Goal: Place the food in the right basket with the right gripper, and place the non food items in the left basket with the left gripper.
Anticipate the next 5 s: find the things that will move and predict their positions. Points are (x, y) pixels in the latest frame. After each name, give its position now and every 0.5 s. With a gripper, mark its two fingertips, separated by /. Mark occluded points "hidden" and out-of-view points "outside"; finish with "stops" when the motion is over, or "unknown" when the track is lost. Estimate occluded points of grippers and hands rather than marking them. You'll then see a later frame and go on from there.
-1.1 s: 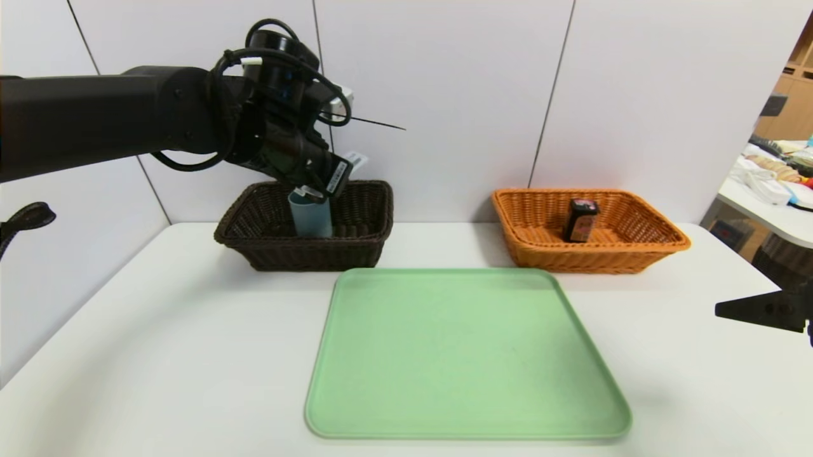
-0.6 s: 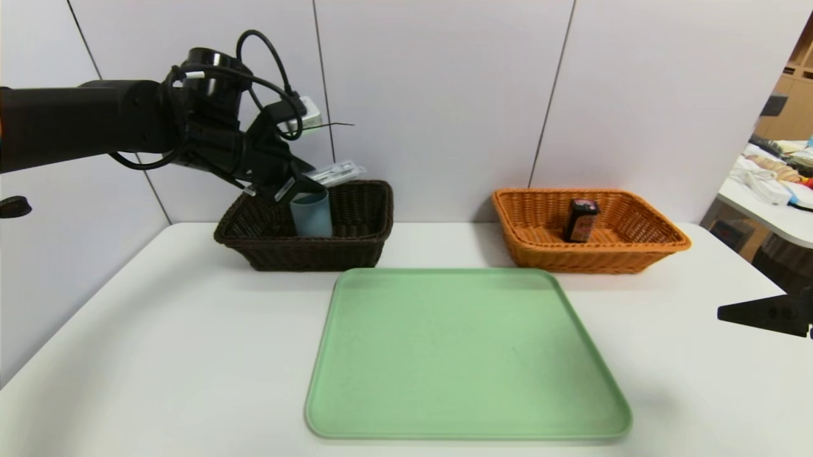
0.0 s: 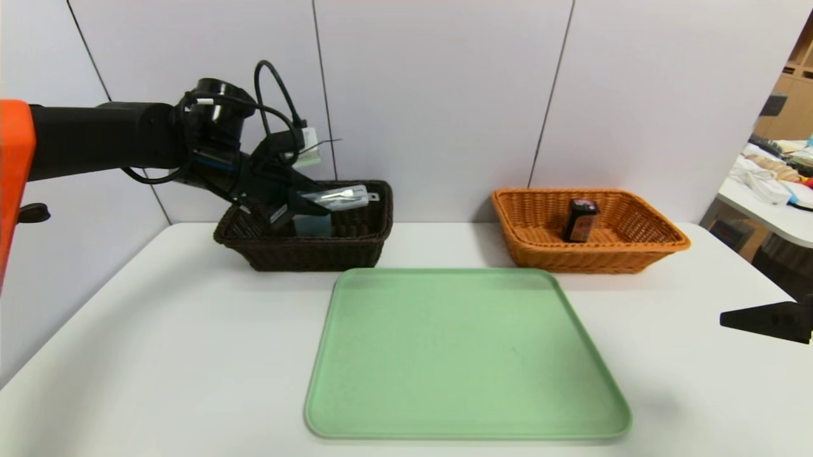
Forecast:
robot's left gripper: (324, 195)/(327, 209) (323, 207)/(325, 221) (323, 205)/(327, 229) (319, 184)/(328, 221) (331, 149)/(358, 184) (250, 176)/(308, 201) (107, 245)/(189, 267) (16, 313)/(111, 333) outside/(93, 408) (4, 436)/outside outside/(91, 456)
robot's right gripper: (723, 309)/(811, 327) (725, 318)/outside (726, 319)/outside (729, 320)/outside (735, 319)/outside (740, 323)/outside (808, 355)/outside outside outside outside outside

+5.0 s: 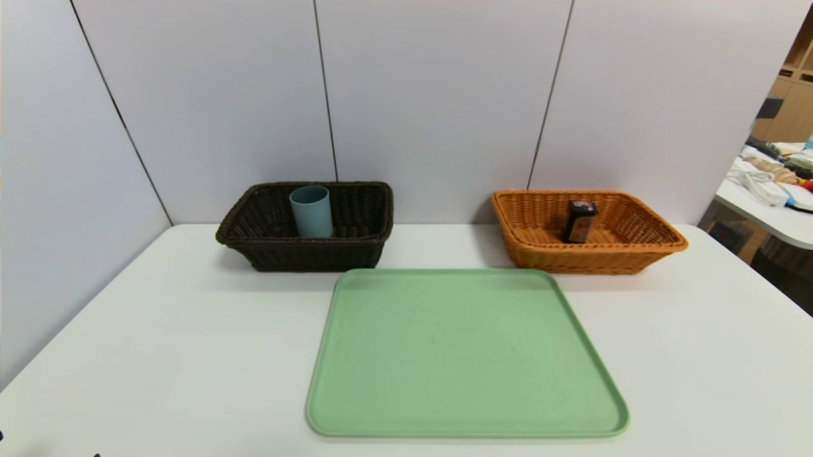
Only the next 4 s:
robot's left gripper: outside/(91, 456) outside outside outside outside outside outside outside outside

